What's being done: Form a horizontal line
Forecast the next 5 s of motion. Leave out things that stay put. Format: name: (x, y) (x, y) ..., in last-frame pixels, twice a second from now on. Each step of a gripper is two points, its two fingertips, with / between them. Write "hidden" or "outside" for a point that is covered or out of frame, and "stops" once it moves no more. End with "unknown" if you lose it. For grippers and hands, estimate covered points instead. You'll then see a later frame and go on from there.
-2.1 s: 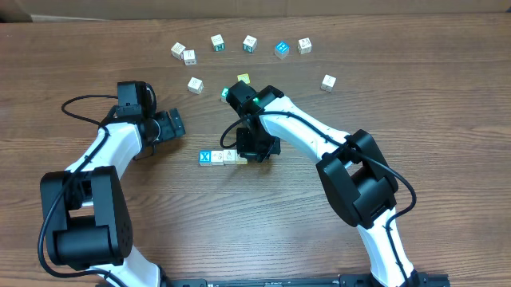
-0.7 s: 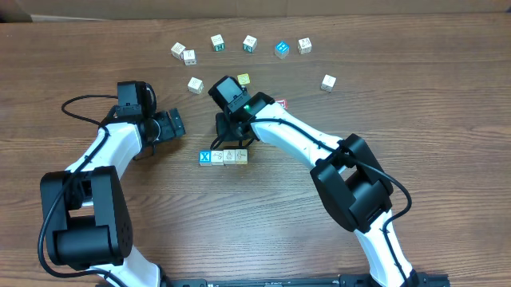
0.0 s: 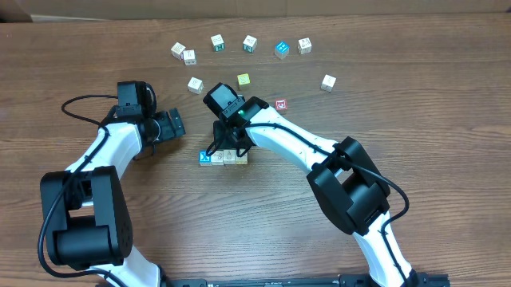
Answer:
robot's right gripper: (230, 141)/(230, 141) (230, 142)/(230, 142) (230, 143)/(230, 143) (230, 144)/(230, 144) (228, 141)/(228, 141) (229, 143)/(229, 143) (229, 143)/(229, 143) (229, 144)/(229, 144) (229, 145)/(229, 145) (227, 143)/(227, 143) (240, 131)/(242, 131)

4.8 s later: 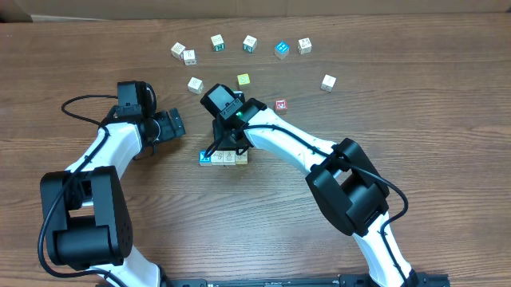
robot's right gripper: (231, 135)/(233, 135) (245, 131)/(245, 131) (242, 139)/(242, 139) (242, 142)/(242, 142) (240, 142)/(240, 142) (240, 144)/(240, 144) (240, 145)/(240, 145) (240, 143)/(241, 143) (252, 139)/(254, 138) (263, 130)/(293, 130) (263, 120)/(298, 122)

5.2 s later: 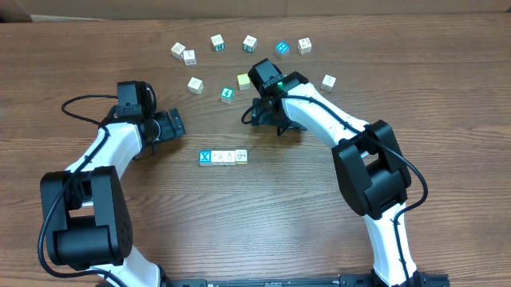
white block with green face: (217, 158) (217, 158) (217, 158) (217, 158) (217, 158) (217, 158) (217, 158) (215, 166) (214, 171) stops
robot's left gripper: (146, 137)/(179, 125) (146, 136)/(179, 125) (146, 136)/(179, 125) (151, 136)/(184, 125) (174, 123)/(209, 117) (169, 120)/(205, 118) (186, 129)/(219, 140) (193, 146)/(223, 161) (192, 156)/(222, 174) (187, 162)/(218, 178) (179, 172)/(212, 181)

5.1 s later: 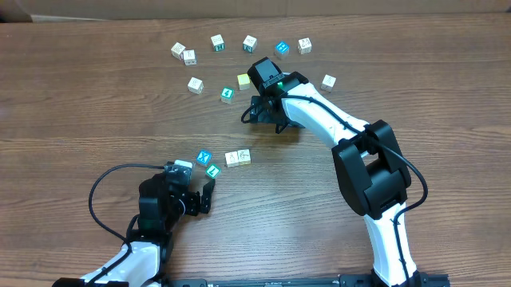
robot's left gripper: (178, 174)/(212, 182) (175, 178)/(209, 185) (173, 183)/(208, 190) (170, 184)/(206, 190) (167, 182)/(204, 190) (158, 170)/(198, 178) (144, 165)/(187, 171) (137, 167)/(181, 169) stops

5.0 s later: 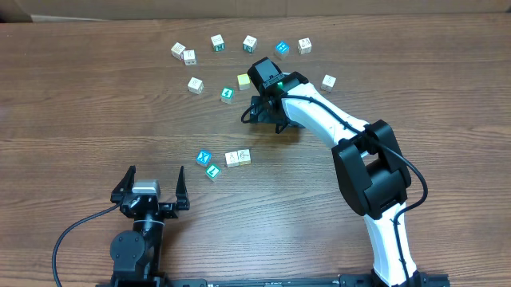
robot's right gripper: (261, 115)/(295, 118) (261, 115)/(295, 118) (261, 115)/(295, 118) (261, 115)/(295, 118) (261, 115)/(295, 118) (261, 115)/(295, 118) (261, 115)/(295, 118) (261, 114)/(295, 117) (260, 75)/(299, 82) (274, 55)/(318, 64) (293, 86)/(339, 94)

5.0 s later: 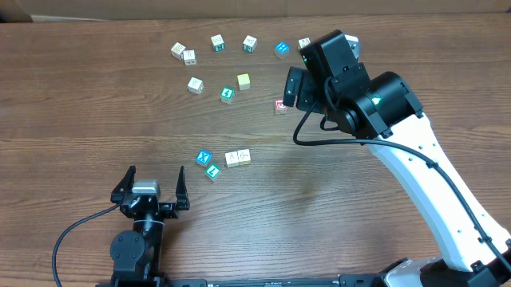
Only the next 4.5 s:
robot's right gripper: (293, 86)/(339, 94) (309, 103)/(356, 111) (317, 127)/(356, 134) (340, 135)/(377, 141) (343, 143)/(379, 148) (341, 151)/(376, 154) (349, 168)/(382, 175) (350, 167)/(384, 174) (351, 168)/(385, 174) (352, 171)/(386, 177)

